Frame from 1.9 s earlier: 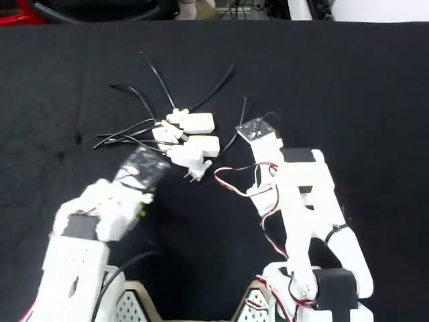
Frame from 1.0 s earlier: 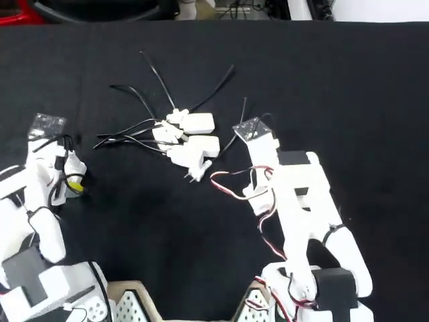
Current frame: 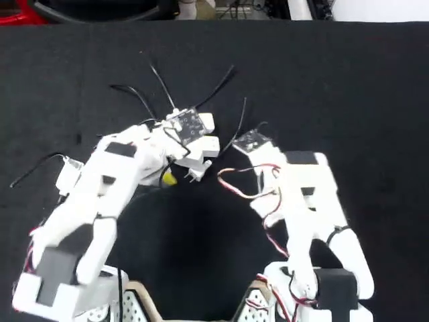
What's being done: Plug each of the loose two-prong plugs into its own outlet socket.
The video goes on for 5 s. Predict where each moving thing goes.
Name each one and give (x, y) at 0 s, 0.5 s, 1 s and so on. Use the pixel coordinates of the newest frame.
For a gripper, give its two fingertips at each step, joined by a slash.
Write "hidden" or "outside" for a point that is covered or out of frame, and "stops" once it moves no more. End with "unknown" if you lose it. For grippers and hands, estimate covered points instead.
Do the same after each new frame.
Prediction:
white outlet socket with black cord: (186, 156) hidden hidden hidden (197, 169) hidden hidden hidden (164, 197) (147, 188) (149, 196)
white two-prong plug with black cord: (199, 171) (199, 171) (199, 171) hidden hidden hidden hidden hidden (208, 162) stops
left gripper: (176, 183)/(157, 162) (176, 179)/(161, 155) (176, 176)/(166, 152) (175, 172)/(170, 157) (175, 168)/(174, 162) (193, 199)/(175, 165) (188, 176)/(176, 158) (180, 168)/(178, 160) (145, 197)/(143, 190) (127, 190)/(125, 182) (129, 198)/(117, 189)
right gripper: (259, 195)/(268, 188) (263, 203)/(272, 196) (266, 207)/(275, 201) (266, 207)/(275, 201) (266, 207)/(275, 201) (266, 207)/(275, 201) (266, 207)/(275, 201) (266, 207)/(275, 201) (266, 207)/(275, 201) (266, 207)/(275, 201) (254, 198)/(267, 192)

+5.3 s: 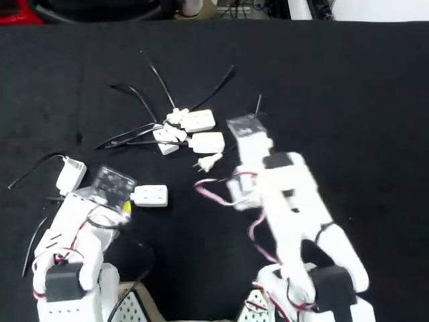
white two-prong plug with black cord: (208, 162) hidden hidden hidden (217, 172) (190, 163) (170, 157) (175, 162) (177, 163) (179, 165) (184, 167)
left gripper: (129, 200)/(99, 187) (122, 221)/(86, 205) (122, 221)/(86, 205) (122, 221)/(86, 205) (122, 221)/(86, 205) (140, 209)/(105, 192) (160, 195)/(127, 177) (174, 180)/(142, 161) (172, 174)/(134, 156) (169, 171)/(129, 155) (166, 168)/(126, 153)
right gripper: (235, 184)/(255, 180) (206, 165)/(225, 168) (210, 165)/(225, 167) (214, 165)/(225, 167) (218, 165)/(225, 166) (189, 159)/(198, 157) (167, 156)/(177, 151) (172, 161)/(182, 158) (175, 162)/(184, 160) (174, 170)/(183, 167) (170, 186)/(177, 181)

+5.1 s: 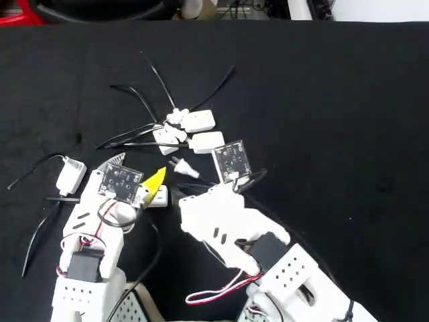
white two-prong plug with black cord: (184, 168) (184, 168) (184, 168) (179, 173) (201, 186) (212, 193) (214, 194) (213, 193) (210, 192) stops
left gripper: (166, 167)/(125, 152) (126, 180)/(78, 161) (113, 183)/(67, 161) (117, 189)/(73, 171) (119, 191)/(75, 173) (119, 191)/(75, 173) (119, 195)/(78, 177) stops
right gripper: (170, 189)/(176, 184) (185, 186)/(199, 179) (183, 183)/(199, 170) (183, 183)/(192, 175) (209, 192)/(213, 184) (231, 187)/(232, 172) (228, 181)/(243, 177) (217, 184)/(234, 191) (212, 187)/(228, 196) stops

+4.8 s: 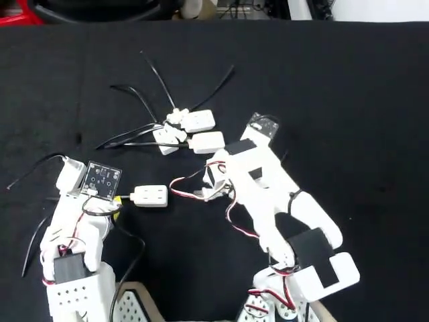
white two-prong plug with black cord: (210, 193) (208, 190) (205, 198) (231, 203) (232, 209) (232, 211) (232, 215) (231, 220) (231, 225) (238, 193) (241, 206)
right gripper: (213, 187)/(227, 195) (212, 186)/(226, 193) (209, 190)/(219, 197) (235, 191)/(244, 193) (232, 197)/(244, 193) (232, 191)/(250, 187) (232, 195)/(248, 192) (231, 202)/(244, 202) (231, 210)/(240, 211) (234, 182)/(243, 181) (234, 193)/(243, 191)

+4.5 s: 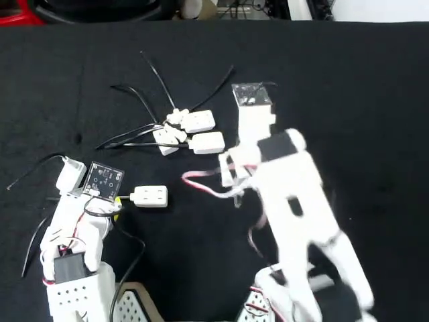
white two-prong plug with black cord: (238, 193) (241, 206) (243, 220) (245, 227) (245, 227) (245, 227) (234, 218) (206, 195) (178, 172) (160, 171) (165, 186)
left gripper: (119, 197)/(84, 185) (119, 197)/(84, 185) (119, 198)/(84, 185) (119, 198)/(84, 185) (119, 198)/(84, 185) (119, 198)/(84, 185) (125, 197)/(89, 184) (138, 195)/(103, 180) (151, 193)/(117, 177) (156, 188)/(121, 171) (152, 183)/(115, 169)
right gripper: (234, 182)/(243, 181) (234, 193)/(243, 191) (234, 204)/(243, 202) (234, 211)/(243, 208) (234, 210)/(243, 207) (234, 210)/(243, 207) (223, 202)/(233, 199) (198, 184)/(210, 179) (173, 165)/(187, 160) (155, 167)/(168, 162) (160, 183)/(169, 178)

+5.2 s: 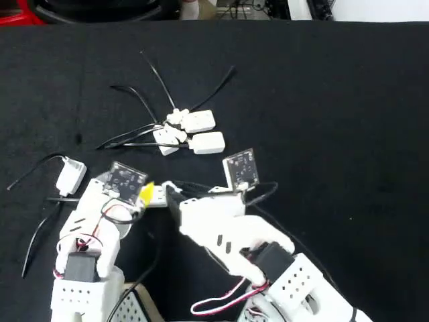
white outlet socket with black cord: (149, 196) (149, 196) (149, 196) (149, 197) (142, 201) (132, 207) (127, 215) (126, 225) (128, 224) (131, 222) (133, 221)
white two-prong plug with black cord: (170, 187) hidden hidden hidden hidden hidden hidden hidden hidden hidden (137, 211)
left gripper: (153, 182)/(115, 170) (125, 205)/(90, 184) (134, 205)/(102, 181) (119, 216)/(88, 191) (113, 220)/(82, 195) (113, 221)/(81, 195) (112, 222)/(82, 197) (111, 224)/(82, 201) (117, 212)/(82, 195) (122, 199)/(82, 189) (128, 187)/(82, 183)
right gripper: (166, 185)/(174, 180) (160, 192)/(170, 189) (156, 187)/(166, 187) (159, 191)/(168, 189) (152, 196)/(161, 194) (139, 203)/(149, 200) (132, 211)/(142, 206) (129, 219)/(138, 212) (170, 203)/(185, 197) (211, 188)/(231, 182) (253, 173)/(278, 168)

